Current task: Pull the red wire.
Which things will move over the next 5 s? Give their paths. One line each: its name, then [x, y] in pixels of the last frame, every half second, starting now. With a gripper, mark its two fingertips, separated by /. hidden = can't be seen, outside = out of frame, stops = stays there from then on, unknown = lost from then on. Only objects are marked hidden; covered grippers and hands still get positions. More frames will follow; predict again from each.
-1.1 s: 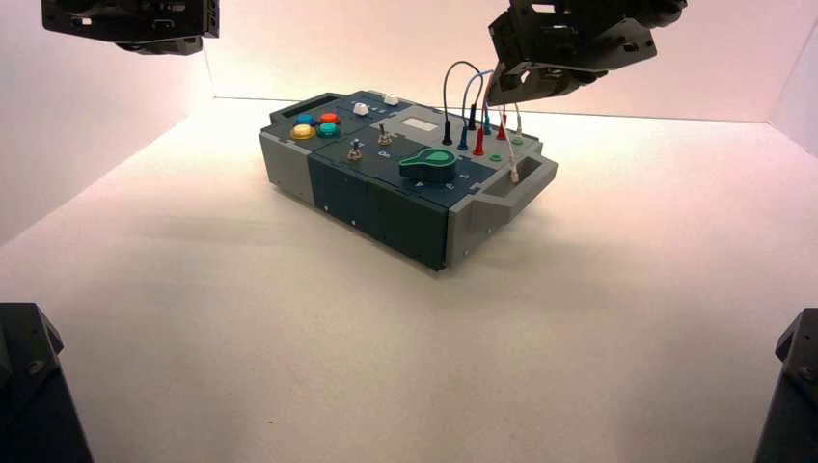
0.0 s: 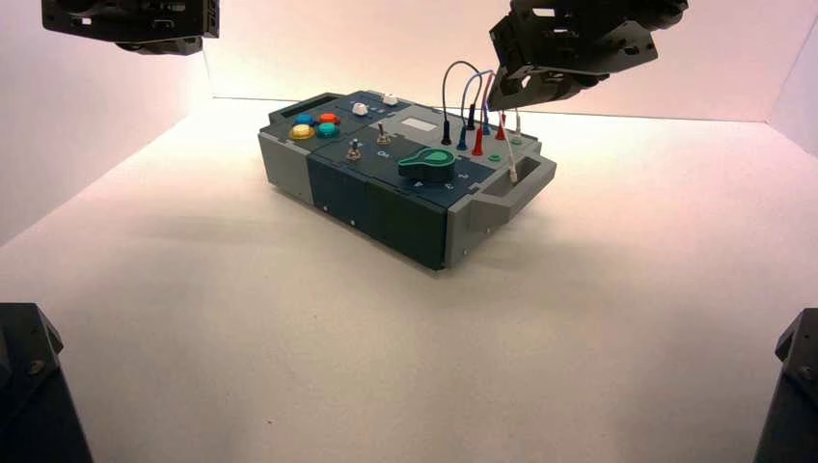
robot's right gripper: [500, 97]/[500, 97] [498, 97]/[501, 96] [476, 104]/[522, 98] [459, 106]/[507, 100] [461, 101]/[515, 96] [458, 116]/[515, 109] [453, 109]/[510, 103] [458, 107]/[514, 100] [467, 97]/[526, 92] [457, 82]/[518, 81] [445, 100]/[505, 98]

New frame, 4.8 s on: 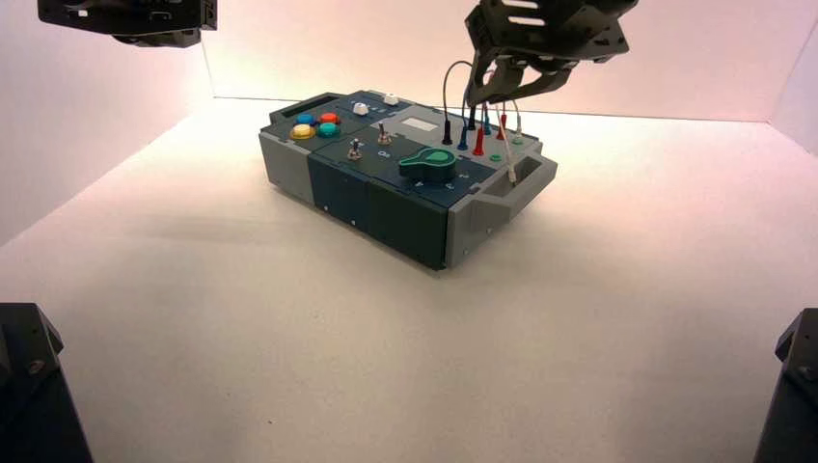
white wire with plugs: [511, 134] [512, 134] [518, 134] [527, 132] [535, 132] [534, 133] [531, 133] [528, 133] [516, 133] stops
robot's right gripper: [452, 91]/[512, 89] [440, 111]/[498, 107] [454, 114]/[511, 109] [465, 115]/[522, 110] [457, 126]/[512, 120] [474, 127]/[495, 125] [482, 125]/[487, 125] [479, 119]/[484, 118] [484, 82]/[489, 81] [468, 84]/[505, 82] [461, 91]/[513, 87]

